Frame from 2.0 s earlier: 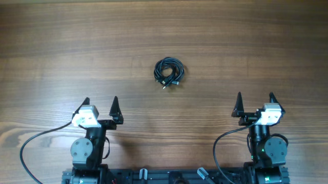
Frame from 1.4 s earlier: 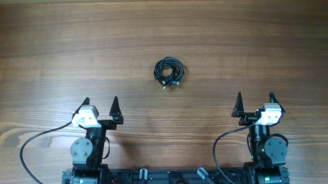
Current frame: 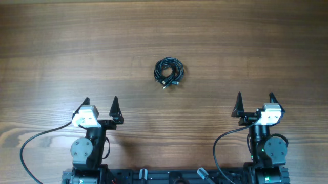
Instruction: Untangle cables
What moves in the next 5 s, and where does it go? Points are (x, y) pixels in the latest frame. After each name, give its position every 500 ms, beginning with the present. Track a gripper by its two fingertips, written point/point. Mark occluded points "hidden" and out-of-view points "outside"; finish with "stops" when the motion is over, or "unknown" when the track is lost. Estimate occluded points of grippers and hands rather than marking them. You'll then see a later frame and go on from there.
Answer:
thin black cable: (169, 72) (169, 72) (169, 72) (169, 72) (169, 72) (169, 72) (169, 72) (174, 61) (175, 55) (173, 58) (177, 56)
long black cable: (169, 72) (169, 72) (169, 72) (169, 72) (169, 72) (169, 72) (169, 72) (173, 60) (175, 54) (172, 58) (176, 56)
robot's left gripper: (89, 98)/(115, 97) (89, 98)/(115, 97) (89, 98)/(115, 97) (98, 97)/(123, 99) (108, 74)/(131, 75) (132, 51)/(155, 49) (151, 65)/(160, 62) (158, 68)/(158, 68) (165, 53)/(165, 53) (160, 58)/(161, 58) (163, 59)/(164, 59)
robot's right gripper: (239, 93)/(269, 93) (239, 93)/(269, 93) (239, 93)/(269, 93) (232, 95)/(259, 93) (227, 79)/(254, 75) (214, 57)/(237, 57) (211, 60)/(233, 62) (211, 59)/(233, 61) (191, 61)/(209, 58) (169, 67)/(179, 67) (171, 61)/(175, 62)

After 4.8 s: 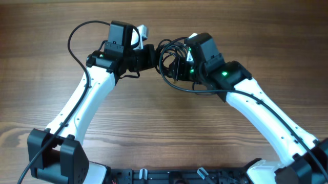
thin black cable: (173, 58) (183, 53) (175, 33) (178, 50) (183, 68) (181, 85) (173, 91) (177, 93) (178, 91) (176, 84) (171, 73)
long black cable: (172, 58) (182, 52) (174, 33) (176, 49) (182, 67) (181, 85) (172, 91) (176, 93) (177, 91) (175, 84) (168, 74)
robot's left gripper: (161, 58)/(161, 58) (169, 55)/(169, 55) (160, 36)/(161, 36) (161, 49)/(162, 49) (145, 77)/(157, 66) (113, 70)/(125, 57) (120, 71)/(131, 60) (160, 89)/(167, 86) (166, 79)/(166, 79) (166, 75)/(166, 75) (157, 67)/(157, 67)
robot's right gripper: (170, 67)/(179, 68) (184, 55)/(186, 55) (176, 68)/(193, 69) (177, 54)/(195, 54) (186, 70)/(188, 70) (203, 59)/(206, 59) (180, 60)/(204, 53) (184, 65)/(207, 60) (180, 65)/(200, 61) (178, 71)/(190, 59) (176, 67)/(176, 67)

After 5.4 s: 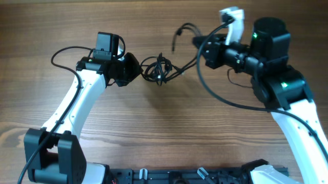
thin black cable: (168, 64) (172, 69) (169, 67) (167, 66) (164, 62) (163, 67) (171, 81) (174, 85) (174, 86) (171, 80) (165, 71)
long black cable: (163, 67) (169, 65) (166, 64) (163, 63) (162, 60) (161, 65) (169, 80) (171, 85) (171, 86) (168, 79) (163, 70)
robot's left gripper: (141, 71)/(141, 71) (156, 51)/(156, 51) (157, 47)/(157, 47) (157, 47)/(157, 47) (157, 38)/(157, 38) (154, 35)/(154, 35) (129, 68)/(135, 59) (162, 83)/(172, 80) (168, 91)/(175, 90) (172, 87)/(172, 87) (163, 69)/(163, 69)
robot's right gripper: (193, 40)/(194, 40) (205, 72)/(207, 72) (180, 57)/(191, 54) (173, 60)/(183, 57) (169, 54)/(176, 52) (172, 62)/(172, 62) (180, 75)/(180, 75) (178, 76)/(178, 76) (178, 76)/(178, 76) (176, 72)/(176, 72) (163, 67)/(171, 65)

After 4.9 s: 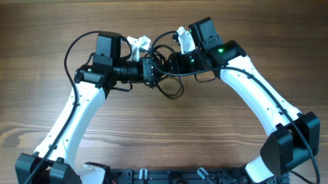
thin black cable: (166, 71) (161, 70) (158, 73) (151, 64) (150, 61) (157, 69) (161, 75) (162, 80) (163, 85) stops
long black cable: (164, 71) (158, 68) (156, 71) (148, 60) (143, 58) (151, 65) (153, 72) (152, 78) (150, 84) (151, 86) (153, 85)
robot's left gripper: (166, 71)/(166, 71) (155, 61)/(155, 61) (157, 63)/(157, 63) (148, 44)/(148, 44) (132, 35)/(132, 35) (155, 41)/(155, 41) (150, 38)/(150, 38) (123, 68)/(124, 68) (119, 68)/(119, 68) (114, 72)/(114, 72) (134, 63)/(134, 63)
robot's right gripper: (164, 67)/(172, 65) (164, 58)/(170, 57) (163, 50)/(169, 50) (167, 61)/(168, 61) (178, 54)/(185, 52) (163, 58)/(173, 42) (163, 53)/(163, 52) (201, 42)/(201, 42) (214, 69)/(215, 69) (209, 64)/(211, 64) (162, 78)/(178, 68)

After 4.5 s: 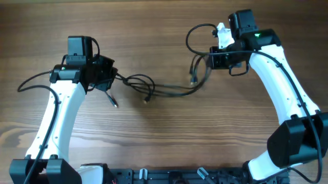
thin black cable: (164, 85) (165, 84) (167, 83) (168, 78) (175, 72) (182, 66) (185, 67) (187, 68) stops
long black cable: (151, 86) (153, 85) (155, 82) (158, 78) (166, 73) (173, 68) (175, 69) (176, 71) stops
robot's left gripper: (116, 72)/(116, 72) (134, 63)/(134, 63) (134, 63)/(134, 63) (129, 76)/(131, 58) (133, 65)/(148, 55) (155, 65)/(169, 59) (149, 73)/(164, 63) (152, 81)/(170, 70) stops
robot's right gripper: (207, 63)/(211, 63) (161, 78)/(175, 69) (146, 82)/(152, 78) (160, 63)/(160, 63) (173, 55)/(173, 55) (171, 61)/(171, 61) (190, 23)/(190, 23) (184, 42)/(184, 42) stops

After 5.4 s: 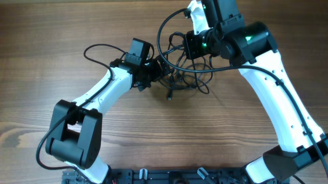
thin black cable: (189, 69) (188, 68) (188, 64) (199, 70) (209, 76) (207, 69) (198, 62) (192, 68) (200, 60) (264, 28) (314, 49)
long black cable: (178, 73) (177, 73) (174, 72) (154, 70) (134, 68) (143, 74) (158, 78) (152, 73) (151, 72) (150, 76) (150, 76)
robot's left gripper: (152, 81)/(170, 70) (152, 81)/(170, 70) (142, 72)/(157, 65) (143, 47)/(144, 47) (86, 41)/(87, 41) (138, 73)/(138, 72) (142, 75)/(160, 66) (132, 110)/(153, 95) (137, 115)/(158, 99) (133, 87)/(150, 69) (134, 84)/(151, 67)
robot's right gripper: (184, 43)/(184, 43) (184, 43)/(184, 43) (203, 47)/(203, 46) (191, 34)/(192, 34) (221, 44)/(221, 44) (216, 26)/(216, 26) (199, 39)/(199, 38) (198, 40)/(198, 40) (205, 36)/(206, 36) outside (262, 10)/(282, 18)

